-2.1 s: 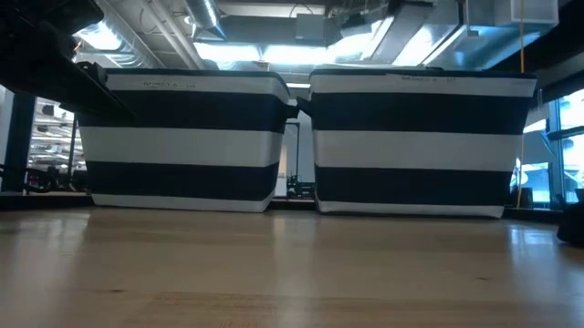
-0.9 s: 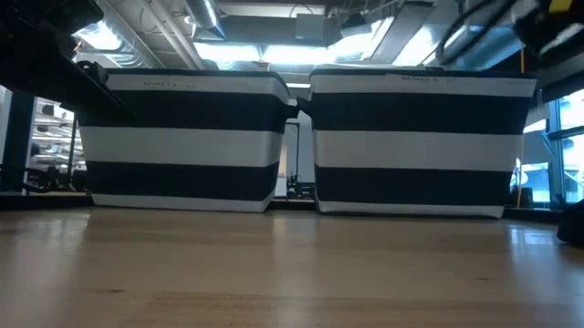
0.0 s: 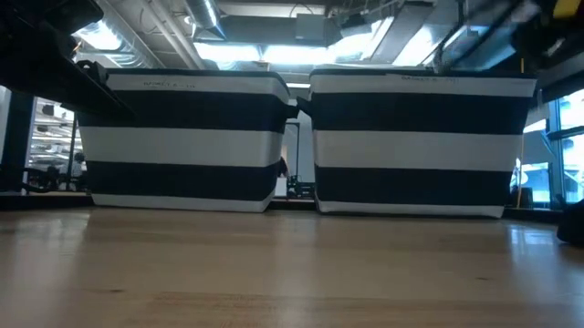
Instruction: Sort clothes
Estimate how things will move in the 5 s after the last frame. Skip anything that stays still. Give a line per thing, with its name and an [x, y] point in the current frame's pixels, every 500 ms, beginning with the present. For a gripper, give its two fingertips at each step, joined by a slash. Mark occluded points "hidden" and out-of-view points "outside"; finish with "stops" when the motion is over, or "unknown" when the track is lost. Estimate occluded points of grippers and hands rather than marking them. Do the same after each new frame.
black garment with white tag: [579, 223] [552, 123] [404, 132] [375, 102] [370, 46] [381, 31] [392, 50] hidden hidden hidden hidden
right gripper: outside outside outside outside outside outside [385, 18]/[392, 18] [379, 50]/[386, 50] [373, 75]/[380, 75] [365, 66]/[377, 66] outside

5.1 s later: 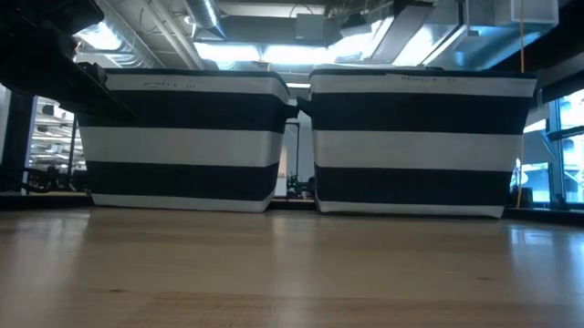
smaller black garment with tag: hidden hidden hidden hidden hidden hidden [490, 109] [353, 20] [370, 16] [398, 62] hidden
right gripper: outside outside outside outside outside outside outside outside outside [400, 49]/[406, 49] [393, 67]/[407, 67]

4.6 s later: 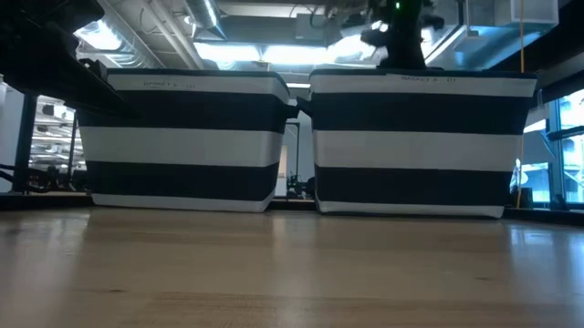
left gripper: [141, 115]/[134, 118] [139, 116]/[131, 118] [133, 114]/[126, 117] [173, 111]/[166, 115] [174, 79]/[169, 83] [157, 57]/[153, 62] [129, 44]/[125, 47] [127, 51]/[123, 55] [130, 57]/[126, 60] stops
right gripper: [400, 49]/[406, 49] [391, 72]/[407, 72] outside outside [427, 33]/[431, 36] [433, 38]/[436, 41] [442, 46]/[446, 49] [444, 63]/[448, 66] [457, 83]/[460, 87] [462, 85]/[466, 89] [465, 83]/[468, 86]

